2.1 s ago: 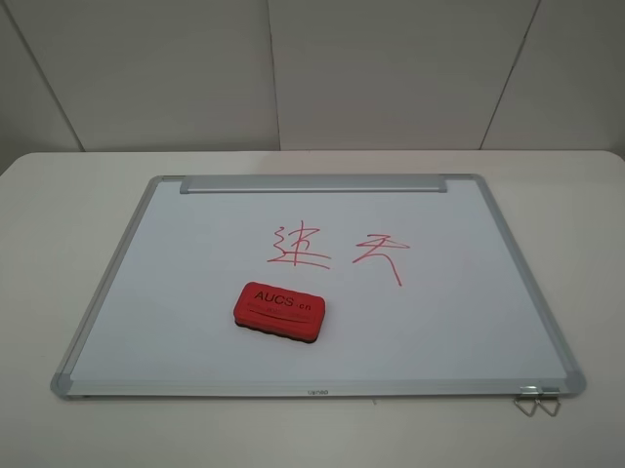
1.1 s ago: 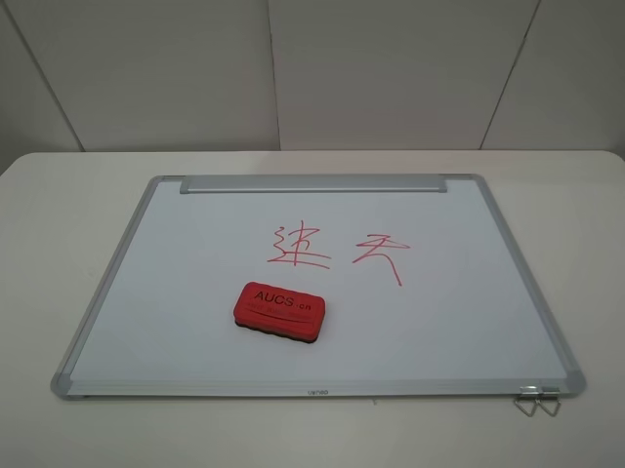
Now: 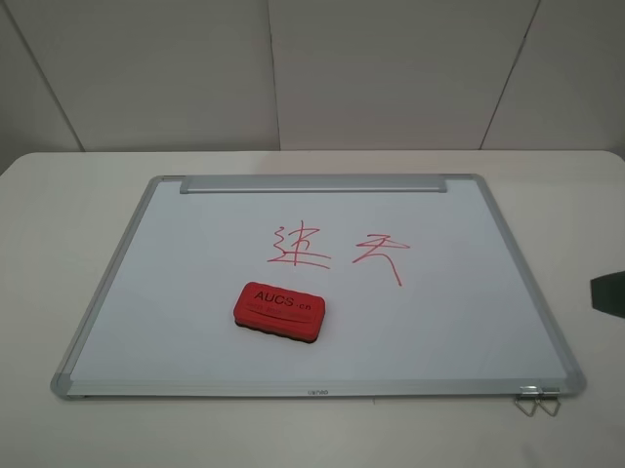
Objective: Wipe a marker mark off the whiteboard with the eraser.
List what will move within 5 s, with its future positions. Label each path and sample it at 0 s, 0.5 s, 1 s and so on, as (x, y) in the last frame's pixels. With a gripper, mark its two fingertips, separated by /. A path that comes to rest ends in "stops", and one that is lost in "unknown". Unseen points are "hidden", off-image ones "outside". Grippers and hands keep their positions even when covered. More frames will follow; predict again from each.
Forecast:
red whiteboard eraser: (279, 312) (279, 312) (279, 312) (279, 312) (279, 312) (279, 312) (279, 312) (279, 312) (291, 289) (304, 262) (333, 225)
black robot gripper: (593, 306)/(591, 283) (399, 315)/(388, 298) (349, 324)/(348, 292) (298, 333)/(307, 286) (278, 341)/(292, 283) (275, 349)/(290, 282) (277, 339)/(288, 291) (276, 336)/(287, 294) (283, 309)/(302, 275) (290, 279)/(318, 253) (317, 238)/(348, 216)

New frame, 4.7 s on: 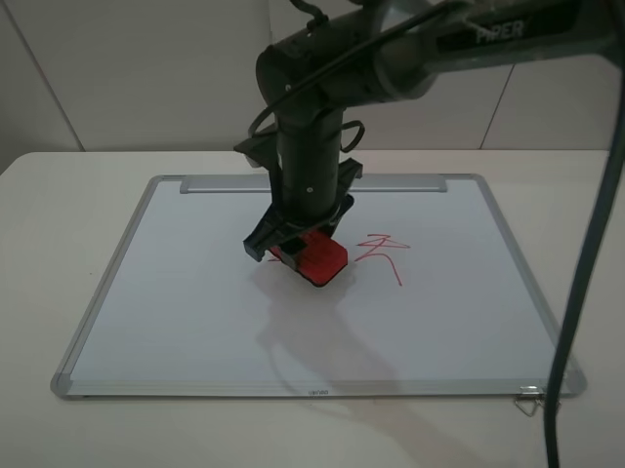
red whiteboard eraser: (309, 253) (344, 212) (325, 227) (311, 234) (300, 242) (288, 250) (305, 240) (331, 225) (316, 231) (298, 241) (289, 250)
black robot gripper: (293, 268)/(324, 245) (328, 223)/(359, 202) (311, 236)/(340, 217) (296, 244)/(326, 225) (285, 253)/(314, 233) (274, 262)/(303, 241) (290, 251)/(320, 230) (317, 234)/(345, 215) (302, 241)/(331, 220) (283, 253)/(313, 230) (273, 262)/(303, 239)

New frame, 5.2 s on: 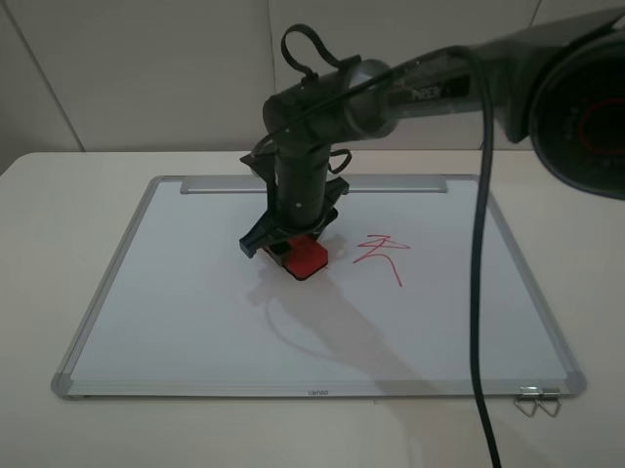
red whiteboard eraser: (295, 251) (317, 268) (345, 276) (397, 277) (473, 299) (502, 312) (497, 318) (491, 321) stops
black robot gripper: (279, 263)/(310, 240) (304, 282)/(333, 257) (329, 290)/(360, 263) (375, 287)/(412, 263) (449, 307)/(494, 289) (477, 318)/(524, 305) (473, 325)/(520, 311) (464, 311)/(521, 298) (504, 271)/(522, 254) outside outside

